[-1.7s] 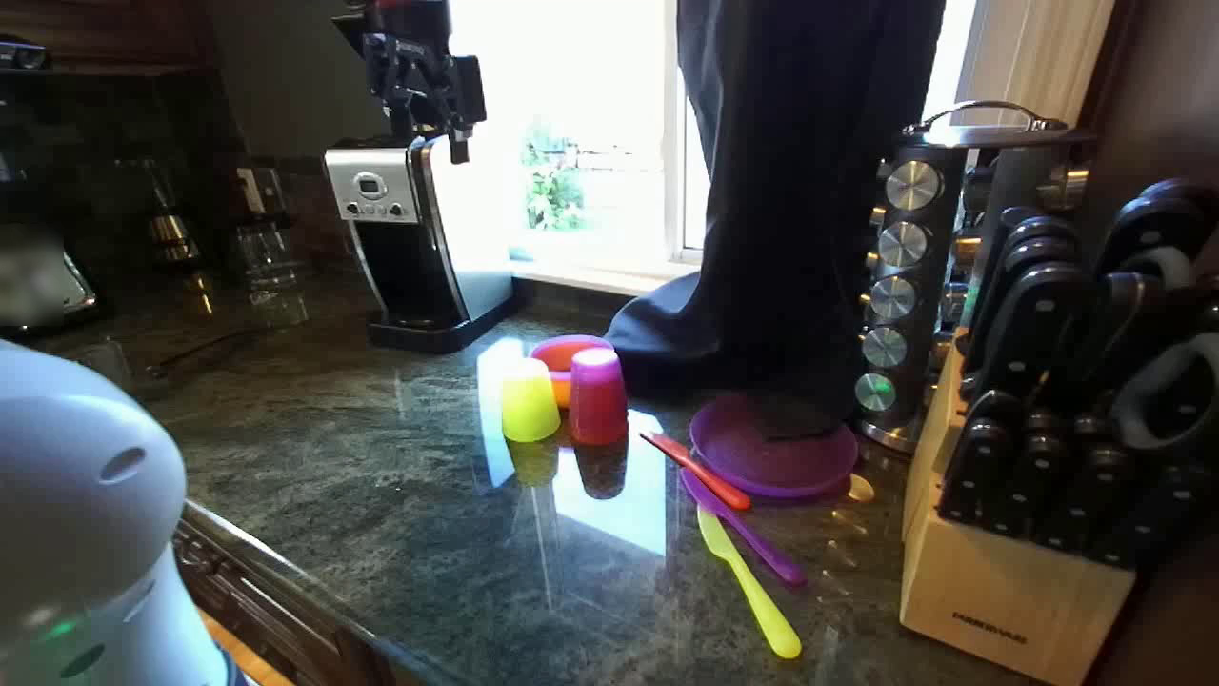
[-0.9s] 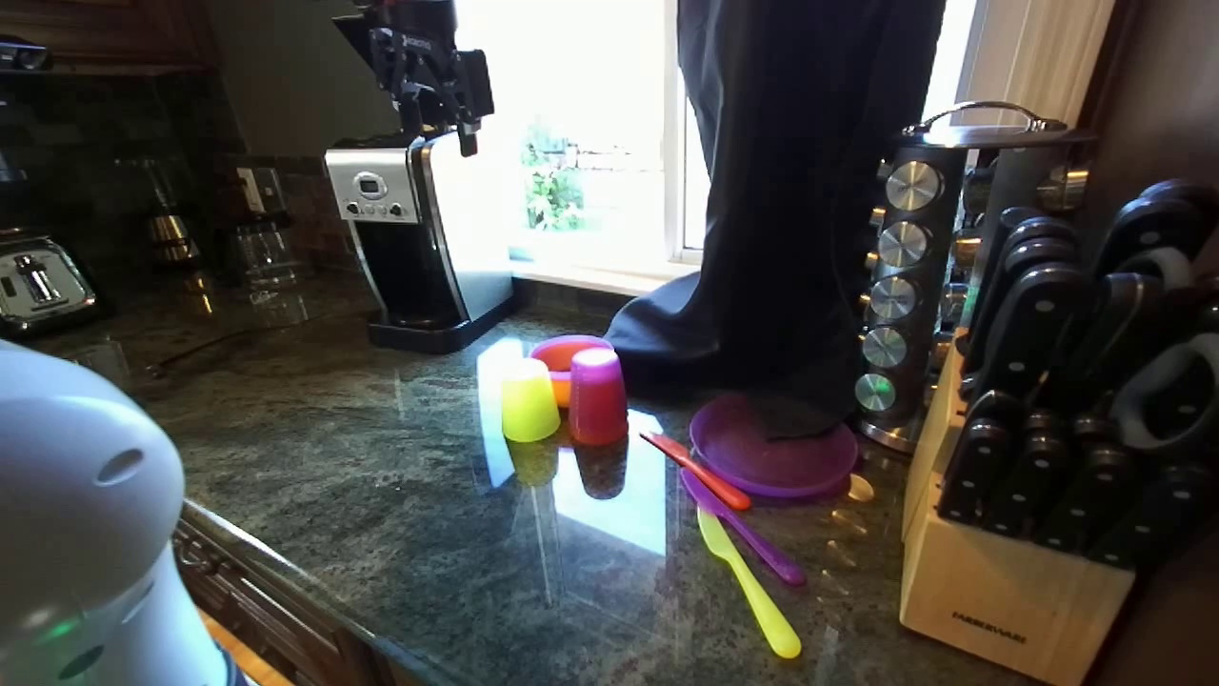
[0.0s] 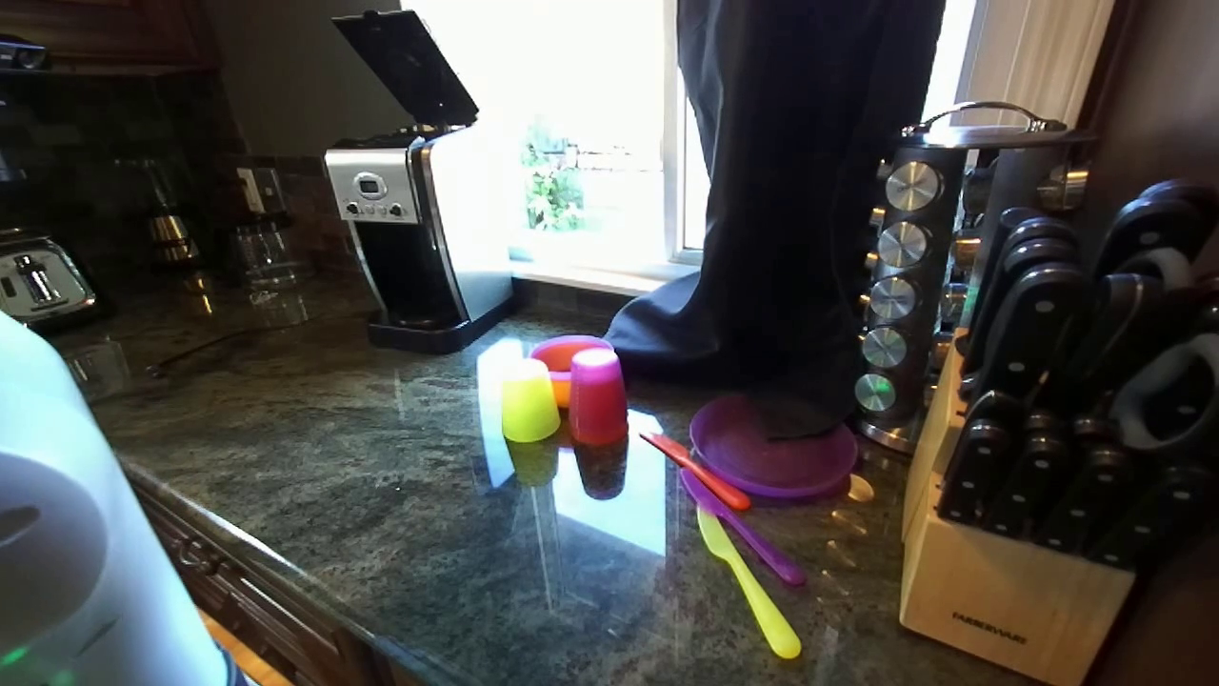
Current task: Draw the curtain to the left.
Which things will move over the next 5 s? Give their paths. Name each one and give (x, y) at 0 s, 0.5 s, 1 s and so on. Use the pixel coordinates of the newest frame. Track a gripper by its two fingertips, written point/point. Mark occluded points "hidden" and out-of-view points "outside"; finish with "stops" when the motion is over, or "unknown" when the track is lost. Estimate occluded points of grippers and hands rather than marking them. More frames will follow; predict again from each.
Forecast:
black curtain: (787, 202) (787, 202) (787, 202) (787, 202) (787, 202) (787, 202) (787, 202) (787, 202) (785, 201) (773, 196) (740, 189)
robot gripper: outside outside outside outside (458, 17)/(554, 1) (466, 33)/(565, 5) (461, 47)/(555, 22) (465, 61)/(553, 36) (467, 57)/(553, 31) (427, 27)/(513, 3) outside

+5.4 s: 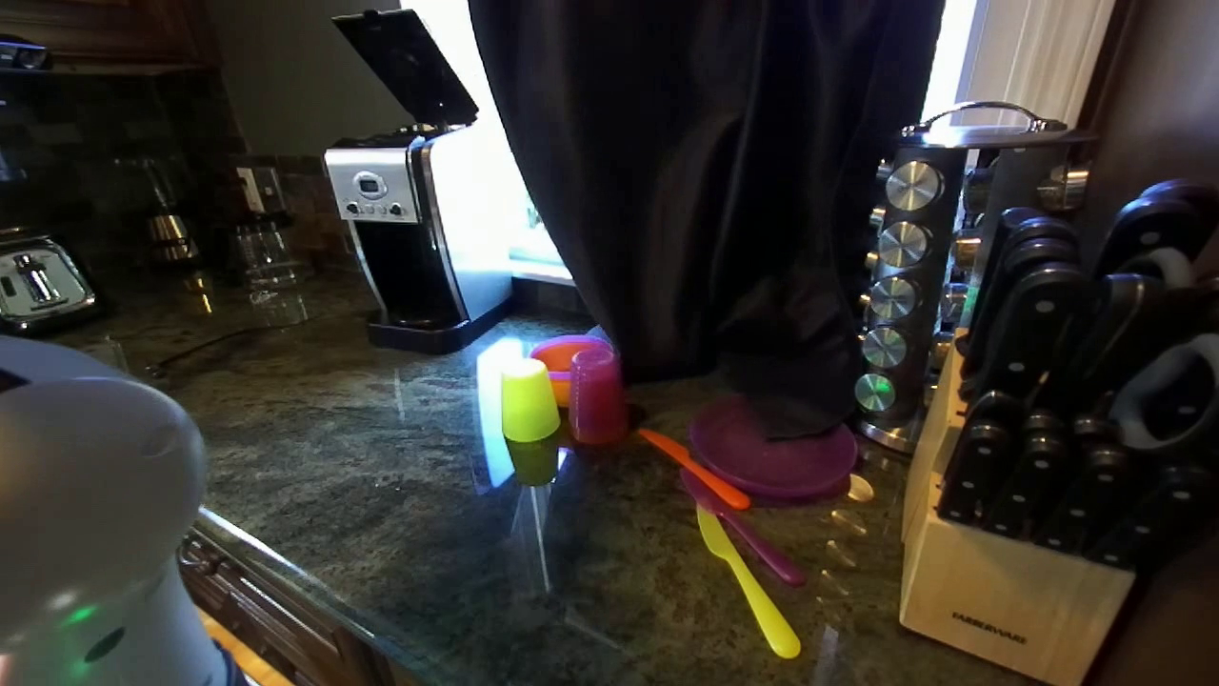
black curtain: (712, 183) (687, 181) (676, 181) (658, 181) (636, 181) (608, 185) (602, 185) (613, 185) (619, 187) (638, 191) (666, 194)

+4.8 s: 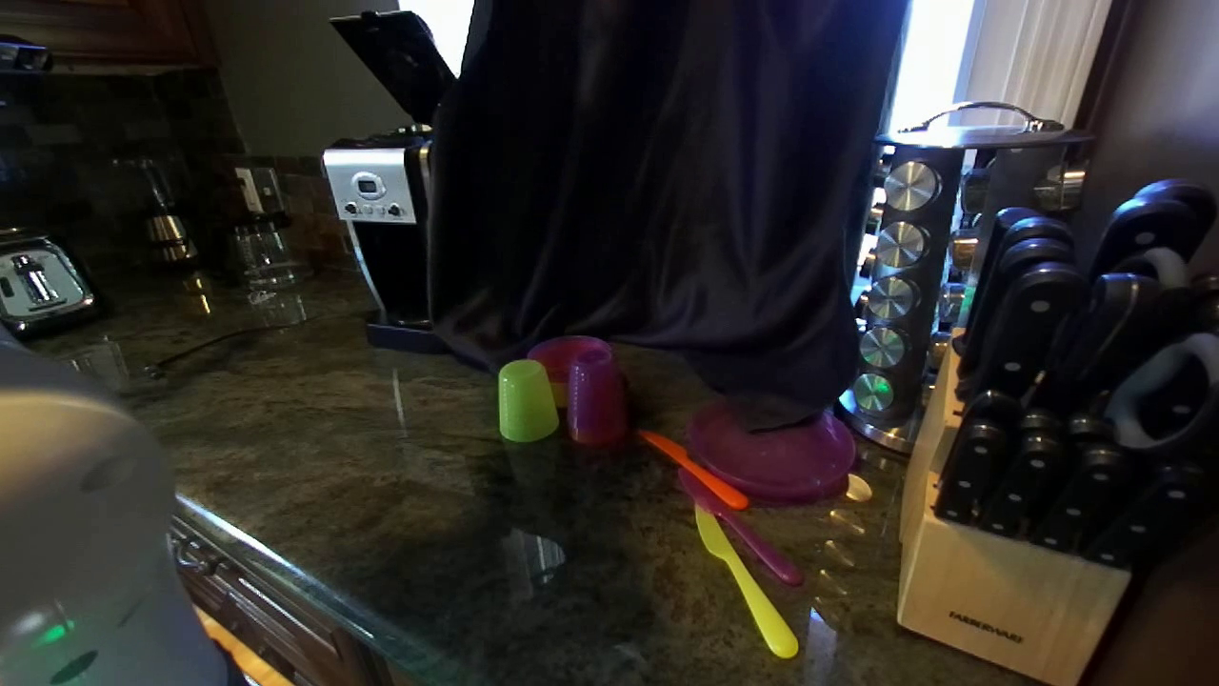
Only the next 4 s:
robot gripper: outside outside outside outside (491, 111)/(549, 84) (501, 91)/(559, 65) (518, 64)/(577, 39) (547, 55)/(607, 31) (566, 72)/(627, 46)

